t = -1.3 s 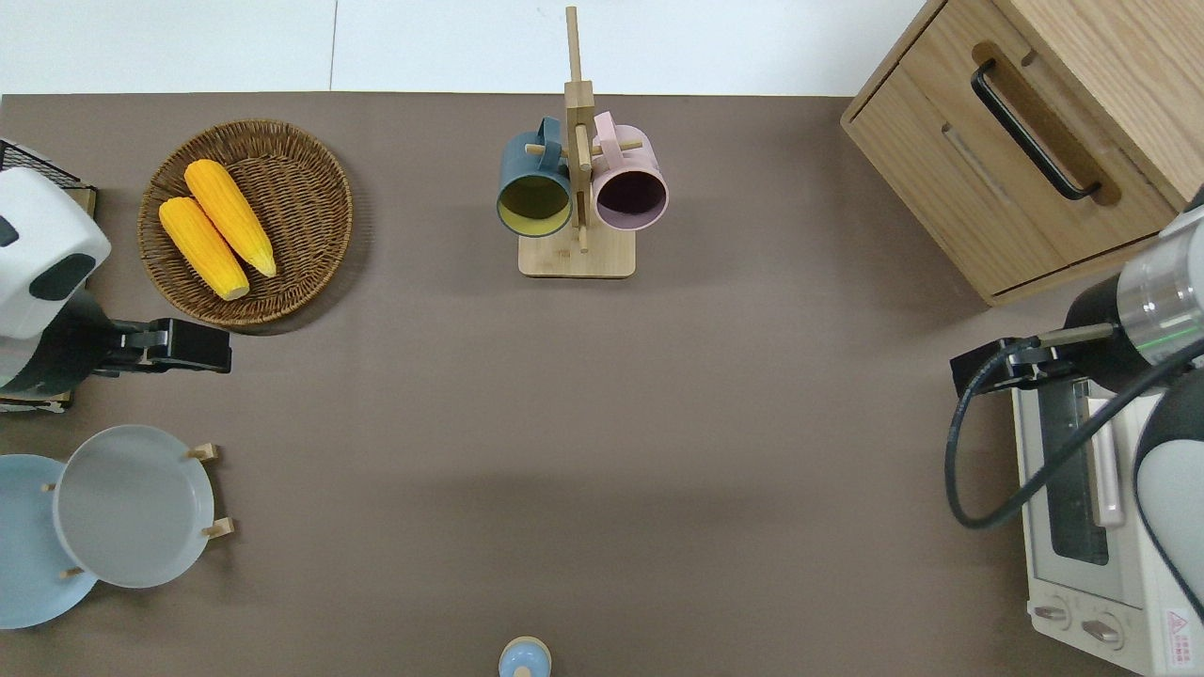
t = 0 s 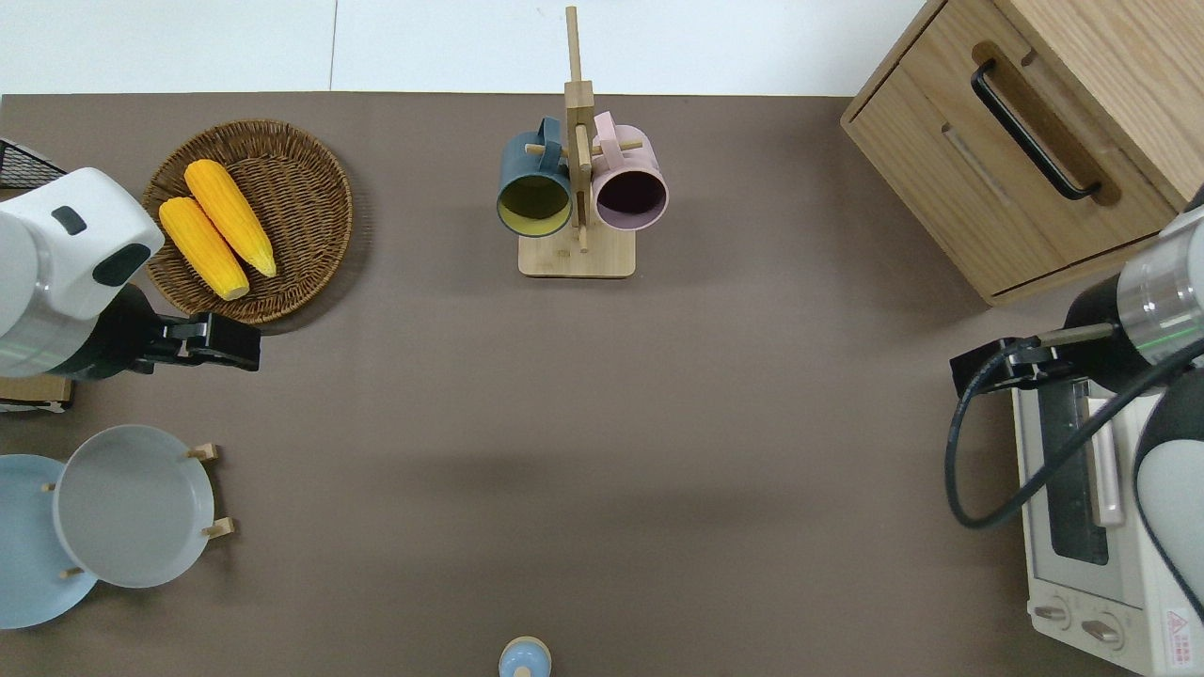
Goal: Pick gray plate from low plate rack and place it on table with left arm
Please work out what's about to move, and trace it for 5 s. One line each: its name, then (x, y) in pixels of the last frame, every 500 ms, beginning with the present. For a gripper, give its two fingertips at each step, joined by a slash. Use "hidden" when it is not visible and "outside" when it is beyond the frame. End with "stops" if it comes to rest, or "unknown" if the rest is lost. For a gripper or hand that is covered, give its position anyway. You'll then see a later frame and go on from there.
gray plate: (134, 506) (134, 506) (134, 506) (134, 506) (134, 506) (134, 506) (134, 506) (134, 506) (135, 506) (121, 506) (88, 507)
robot's left gripper: (253, 360)/(156, 364) (244, 370)/(144, 375) (234, 430)/(135, 432) (220, 483)/(124, 490) (140, 487)/(41, 503) (92, 502)/outside (105, 504)/(10, 520) (107, 512)/(34, 523) (81, 515)/(68, 517) (80, 513)/(66, 515) (18, 513)/(3, 515)

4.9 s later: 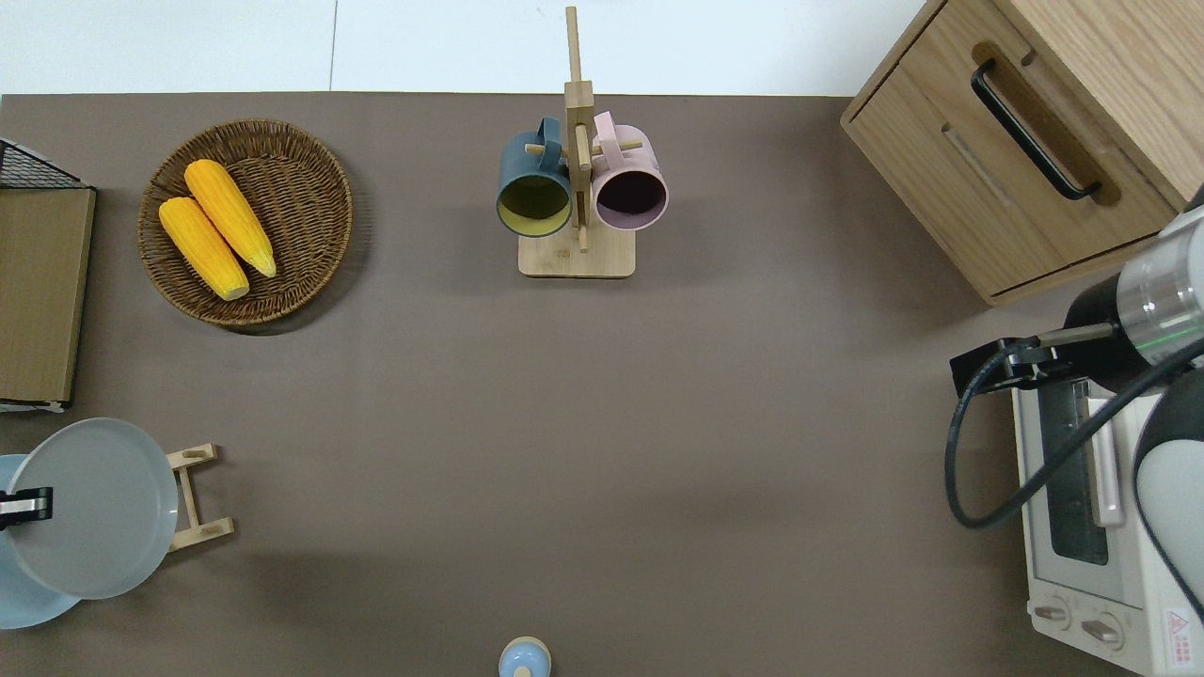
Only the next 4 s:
gray plate: (92, 508) (84, 503) (195, 491) (342, 491) (383, 494) (386, 499) stops
robot's left gripper: (34, 514)/(19, 516) (21, 508)/(4, 509) (141, 488)/(129, 489) (298, 481)/(289, 480) (336, 478)/(328, 477) (343, 484)/(335, 482) (347, 488)/(334, 485) (343, 491)/(292, 479) (314, 457)/(250, 447)

